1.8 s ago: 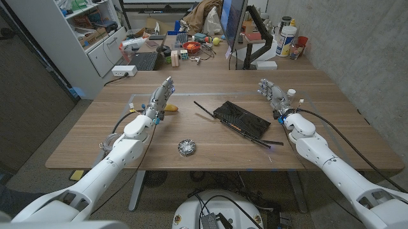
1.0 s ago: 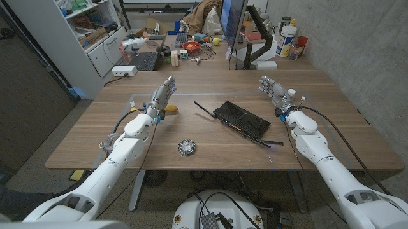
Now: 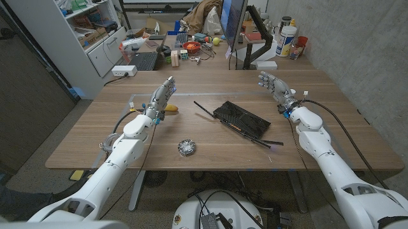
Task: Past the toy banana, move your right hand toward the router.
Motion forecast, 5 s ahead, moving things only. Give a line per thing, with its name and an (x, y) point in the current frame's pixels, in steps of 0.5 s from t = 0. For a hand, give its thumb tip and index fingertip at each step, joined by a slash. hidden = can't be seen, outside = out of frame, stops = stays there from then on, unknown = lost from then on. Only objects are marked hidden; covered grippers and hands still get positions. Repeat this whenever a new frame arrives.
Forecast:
right robot hand: (264, 78)/(261, 73) (263, 76)/(261, 70) (261, 74)/(258, 68) (259, 72)/(254, 65) (257, 70)/(252, 63) (256, 69)/(251, 62) (252, 67)/(247, 61) (249, 67)/(244, 61) (245, 69)/(240, 62) (243, 72)/(237, 65) (240, 76)/(235, 67)

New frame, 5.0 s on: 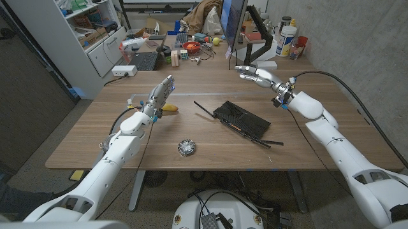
right robot hand: (240, 76)/(235, 67) (238, 79)/(233, 70) (237, 83)/(232, 73) (236, 87)/(230, 76) (235, 90)/(230, 79) (234, 93)/(229, 82) (233, 97)/(227, 87) (233, 101)/(227, 90) (233, 103)/(227, 93) (233, 106)/(228, 95) (233, 109)/(228, 99)

